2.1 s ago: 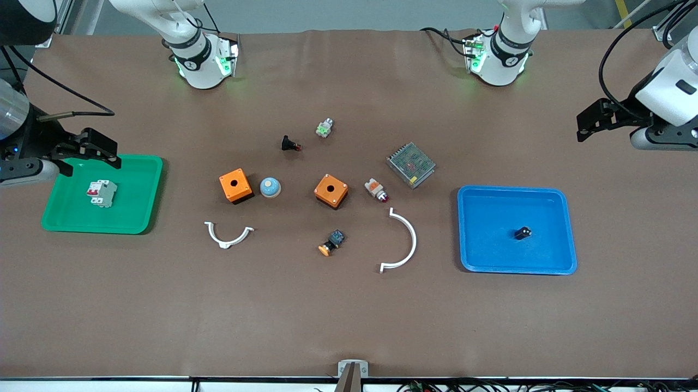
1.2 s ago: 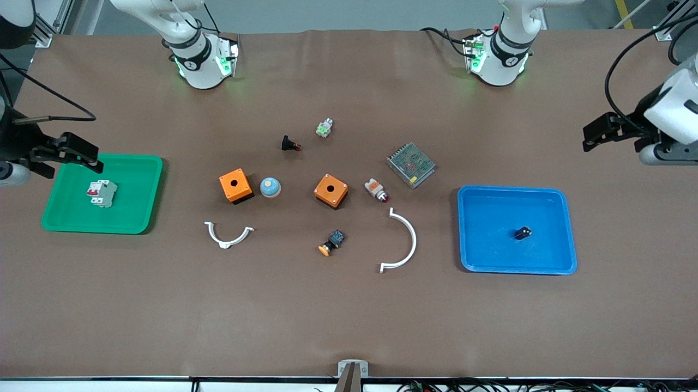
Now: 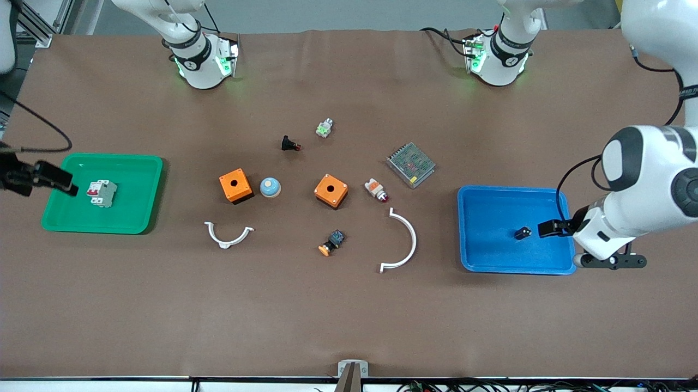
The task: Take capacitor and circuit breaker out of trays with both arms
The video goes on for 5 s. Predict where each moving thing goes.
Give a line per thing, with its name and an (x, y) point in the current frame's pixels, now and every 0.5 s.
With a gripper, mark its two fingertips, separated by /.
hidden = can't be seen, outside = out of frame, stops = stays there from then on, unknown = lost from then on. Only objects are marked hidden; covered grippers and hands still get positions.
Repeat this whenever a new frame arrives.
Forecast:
white circuit breaker with red switches: (101, 193) (101, 193) (101, 193) (101, 193) (101, 193) (101, 193) (101, 193) (96, 196) (86, 218) (164, 235) (236, 232)
small black capacitor: (522, 233) (522, 233) (522, 233) (522, 233) (522, 233) (522, 233) (522, 233) (506, 234) (442, 233) (392, 238) (376, 237)
robot's left gripper: (542, 235)/(577, 235) (530, 237)/(556, 237) (519, 236)/(542, 236) (515, 235)/(534, 235) (515, 235)/(532, 235) (514, 234)/(530, 234) (516, 234)/(526, 234) (505, 236)/(516, 235) (438, 235)/(449, 232) (390, 236)/(399, 231) (378, 235)/(386, 229)
robot's right gripper: (33, 192)/(76, 192) (48, 213)/(83, 215) (42, 212)/(75, 212) (54, 200)/(82, 200) (69, 196)/(96, 195) (77, 193)/(102, 192) (87, 190)/(104, 190) (89, 190)/(99, 190) (66, 218)/(80, 215) (155, 236)/(168, 230) (231, 224)/(245, 221)

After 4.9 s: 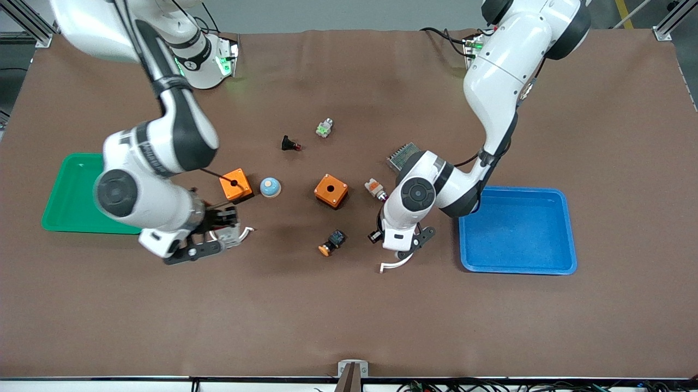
white circuit breaker with red switches: (227, 233) (276, 231) (276, 244) (280, 242) stops
robot's left gripper: (378, 235)/(386, 229) (374, 247)/(392, 231) (437, 252)/(463, 230) (536, 217)/(575, 206) (593, 167)/(639, 163) (599, 133)/(648, 128) (584, 121)/(632, 117) (571, 118)/(617, 116) stops
robot's right gripper: (218, 227)/(232, 224) (269, 225)/(283, 225) (271, 238)/(284, 238) (274, 236)/(287, 236) (273, 234)/(291, 234) (260, 232)/(291, 232) (206, 237)/(242, 241) (130, 238)/(168, 245) (55, 241)/(98, 244) (44, 207)/(88, 207) (44, 177)/(88, 178)

